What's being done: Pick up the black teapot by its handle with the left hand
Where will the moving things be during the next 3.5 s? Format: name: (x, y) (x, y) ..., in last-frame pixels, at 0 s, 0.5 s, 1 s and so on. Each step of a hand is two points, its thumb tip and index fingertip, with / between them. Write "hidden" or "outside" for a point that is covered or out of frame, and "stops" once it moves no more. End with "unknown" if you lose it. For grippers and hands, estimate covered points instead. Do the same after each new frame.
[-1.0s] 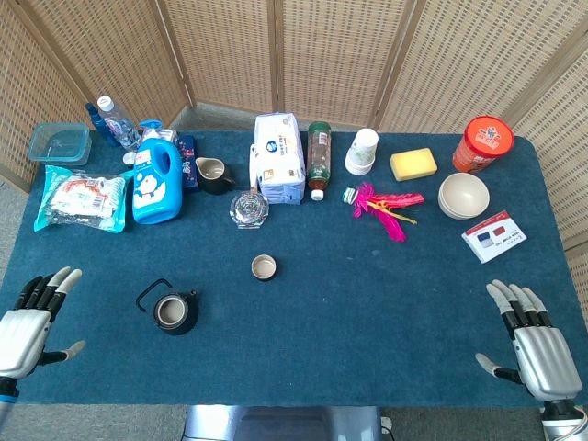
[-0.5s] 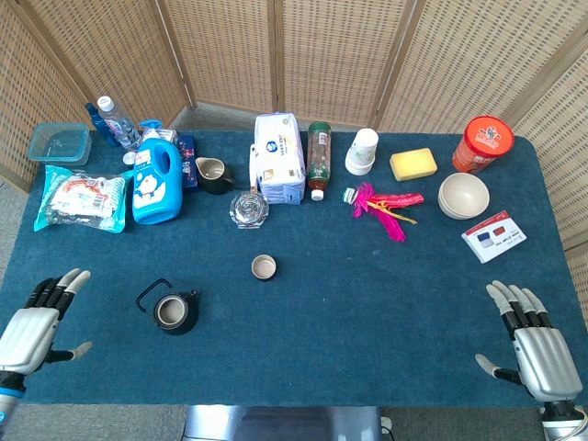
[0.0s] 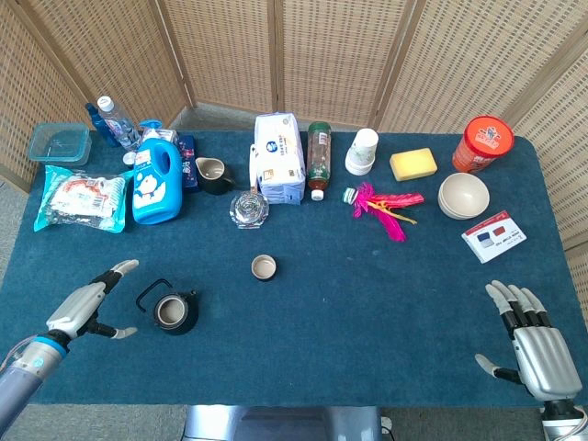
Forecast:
black teapot: (173, 311) (173, 311) (173, 311) (173, 311) (173, 311) (168, 275) (170, 262) (180, 259)
left robot hand: (136, 330)/(138, 262) (146, 327)/(151, 266) (153, 322)/(163, 270) (159, 308)/(169, 280) (157, 290)/(162, 290) (163, 269)/(154, 280) (163, 254)/(154, 266) (182, 237)/(168, 256)

